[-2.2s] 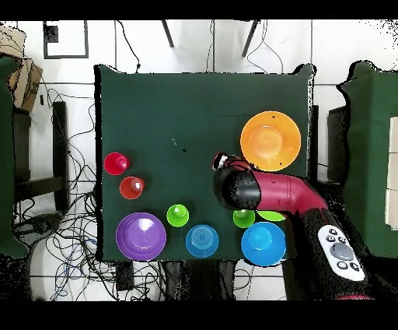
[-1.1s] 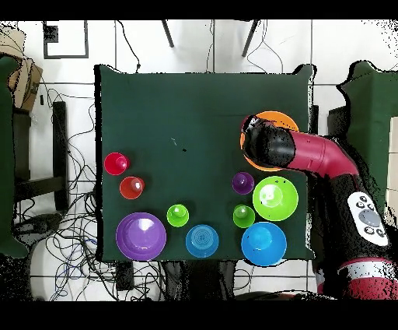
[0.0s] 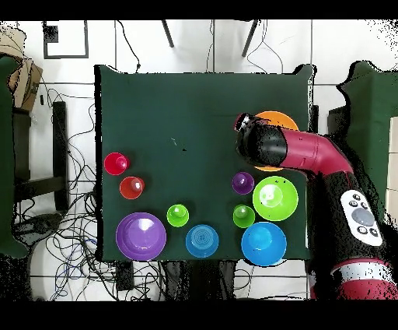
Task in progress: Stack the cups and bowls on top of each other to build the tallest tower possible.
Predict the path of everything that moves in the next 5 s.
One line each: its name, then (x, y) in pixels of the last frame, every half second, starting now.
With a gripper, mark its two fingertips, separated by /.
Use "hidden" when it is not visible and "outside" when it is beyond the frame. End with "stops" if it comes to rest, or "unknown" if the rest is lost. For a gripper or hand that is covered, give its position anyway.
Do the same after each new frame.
gripper: (248, 118)/(260, 123) (249, 120)/(261, 126) (251, 124)/(263, 130) (221, 119)/(234, 123) (172, 101)/(185, 105) (149, 92)/(162, 97) (154, 89)/(167, 95) (180, 96)/(192, 103) (249, 119)/(258, 129) (296, 161)/(304, 171) (307, 179)/(315, 189)

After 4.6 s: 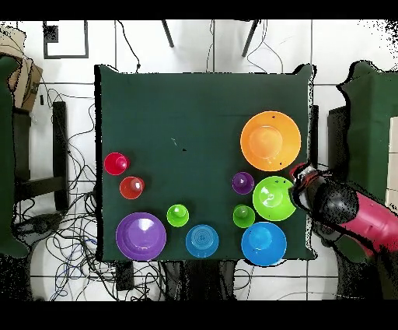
gripper: (300, 168)/(308, 178) (306, 179)/(314, 189) (294, 172)/(303, 181) (255, 157)/(266, 164) (207, 141)/(219, 146) (176, 127)/(189, 131) (188, 121)/(201, 127) (252, 132)/(262, 141) (277, 144)/(285, 154) (263, 144)/(272, 153) (255, 143)/(264, 152)

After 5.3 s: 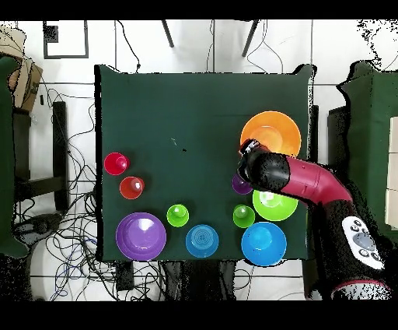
gripper: (252, 145)/(261, 153) (245, 146)/(254, 154) (237, 138)/(248, 145) (253, 132)/(264, 139) (274, 130)/(284, 137) (274, 123)/(285, 130) (265, 118)/(277, 123) (265, 115)/(277, 120) (269, 107)/(281, 114) (260, 99)/(272, 106) (242, 94)/(254, 100)

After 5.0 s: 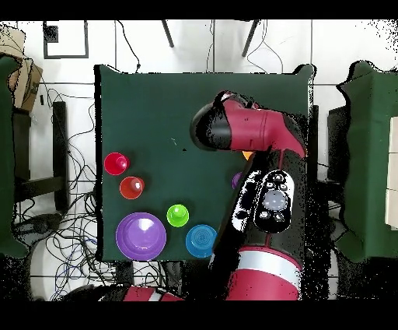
gripper: (242, 94)/(254, 100) (240, 94)/(252, 101) (245, 101)/(256, 107) (248, 107)/(259, 113) (247, 111)/(258, 117) (243, 113)/(254, 118) (245, 113)/(255, 119) (250, 112)/(260, 117) stops

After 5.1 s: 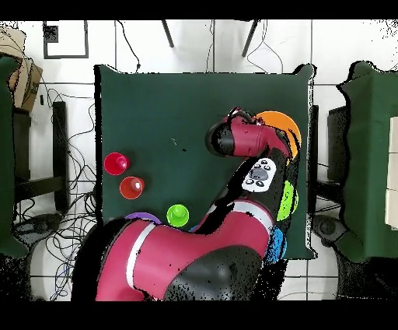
large orange bowl: (271, 141) (277, 131) (281, 127) (280, 129) (273, 128) (259, 126) (245, 125) (239, 126) (232, 127) (225, 129) (222, 129)
gripper: (251, 110)/(261, 116) (251, 116)/(256, 120) (258, 116)/(258, 116) (257, 119)/(257, 119) (253, 116)/(253, 116) (238, 111)/(238, 111) (225, 109)/(225, 109) (220, 108)/(220, 108) (217, 105)/(217, 105) (211, 106)/(211, 106) (210, 105)/(210, 105)

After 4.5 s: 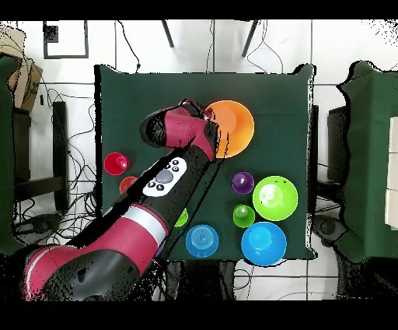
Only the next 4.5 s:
large orange bowl: (225, 129) (222, 129) (218, 127) (218, 126) (217, 120) stops
gripper: (212, 105)/(212, 105) (210, 106)/(210, 106) (202, 101)/(211, 108) (202, 101)/(211, 108) (203, 97)/(212, 105) (202, 89)/(211, 99) (251, 103)/(256, 115) (234, 116)/(241, 126) (193, 116)/(204, 124) (202, 116)/(214, 124)

